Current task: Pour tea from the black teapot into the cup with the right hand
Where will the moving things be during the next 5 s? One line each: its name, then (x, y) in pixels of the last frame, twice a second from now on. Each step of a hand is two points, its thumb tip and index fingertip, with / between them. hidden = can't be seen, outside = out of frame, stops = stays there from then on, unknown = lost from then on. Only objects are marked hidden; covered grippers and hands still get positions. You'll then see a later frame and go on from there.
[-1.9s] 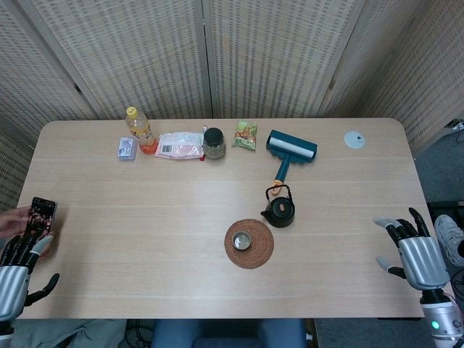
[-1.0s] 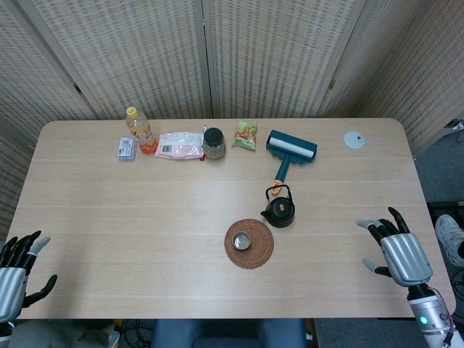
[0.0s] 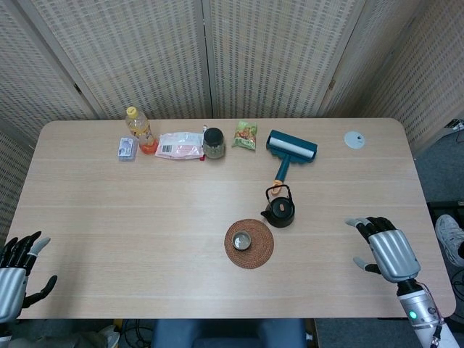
black teapot: (279, 209) (279, 209) (279, 209) (279, 209) (279, 209) (279, 209) (279, 209) (280, 212) (280, 215) (280, 218) (280, 219)
right robot hand: (355, 259)/(346, 222) (336, 250)/(325, 214) (314, 236)/(301, 202) (288, 220)/(277, 185) (276, 209)/(265, 181) (271, 202)/(262, 179) (271, 198)/(263, 179) (271, 196)/(263, 179) (275, 204)/(263, 186) (289, 230)/(273, 200) (299, 243)/(281, 210)

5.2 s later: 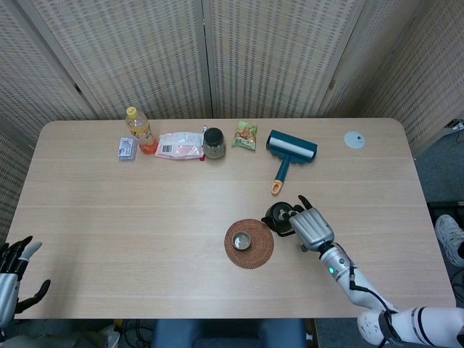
black teapot: (280, 219) (280, 219) (280, 219) (281, 220) (283, 223) (284, 224) (285, 225) (286, 225) (286, 224) (287, 224) (289, 228)
right robot hand: (302, 248)/(283, 215) (298, 250)/(283, 220) (297, 250)/(283, 221) (298, 251)/(285, 222) (300, 255)/(287, 226) (303, 260)/(290, 231) (302, 259)/(290, 230) (298, 252)/(289, 225) (283, 252)/(289, 223) (280, 245)/(289, 220) (276, 241)/(286, 220)

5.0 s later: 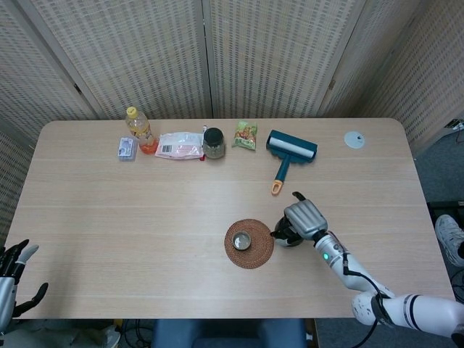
black teapot: (289, 228) (289, 228) (291, 225) (294, 224) (298, 222) (289, 224) (274, 225) (265, 221) (261, 219) stops
left robot hand: (46, 284)/(38, 246) (45, 284)/(36, 246) (46, 284)/(37, 246) (45, 285)/(36, 246) (45, 284)/(36, 246) (44, 285)/(36, 246) (42, 286)/(33, 248) (38, 287)/(28, 249) (36, 288)/(25, 250) stops
right robot hand: (276, 241)/(286, 220) (275, 232)/(285, 219) (278, 226)/(287, 219) (281, 225)/(287, 219) (282, 224)/(287, 219) (274, 227)/(278, 220) (257, 230)/(260, 223) (245, 232)/(247, 224) (239, 235)/(238, 226) (237, 237)/(235, 228) (236, 237)/(234, 228)

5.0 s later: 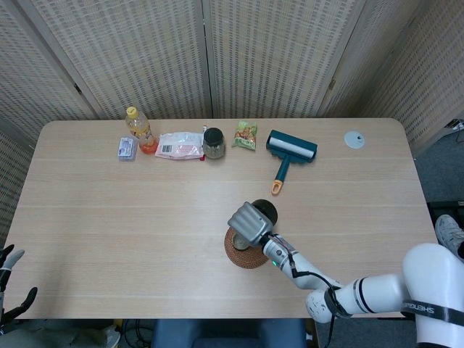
black teapot: (261, 216) (262, 216) (262, 218) (267, 220) (274, 222) (298, 214) (307, 212) (303, 215) (299, 218) (300, 218) (304, 219)
left robot hand: (36, 289)/(24, 251) (35, 289)/(23, 252) (34, 290)/(22, 252) (36, 290)/(25, 252) (39, 289)/(29, 251) (45, 289)/(36, 251) (50, 289)/(42, 250) stops
right robot hand: (236, 237)/(234, 228) (237, 238)/(235, 229) (238, 238)/(236, 230) (245, 234)/(246, 225) (258, 226)/(263, 218) (285, 212)/(294, 205) (295, 208)/(305, 203) (295, 218)/(304, 208) (296, 225)/(303, 214) (300, 227)/(305, 215) (301, 229)/(304, 215)

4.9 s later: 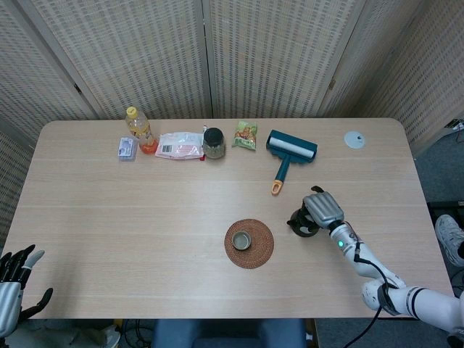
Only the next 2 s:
left robot hand: (51, 289)/(44, 252) (50, 290)/(43, 251) (51, 288)/(44, 250) (55, 282)/(48, 244) (64, 278)/(59, 239)
right robot hand: (301, 228)/(305, 215) (302, 229)/(300, 209) (308, 227)/(299, 194) (336, 232)/(326, 195) (371, 253)/(368, 214)

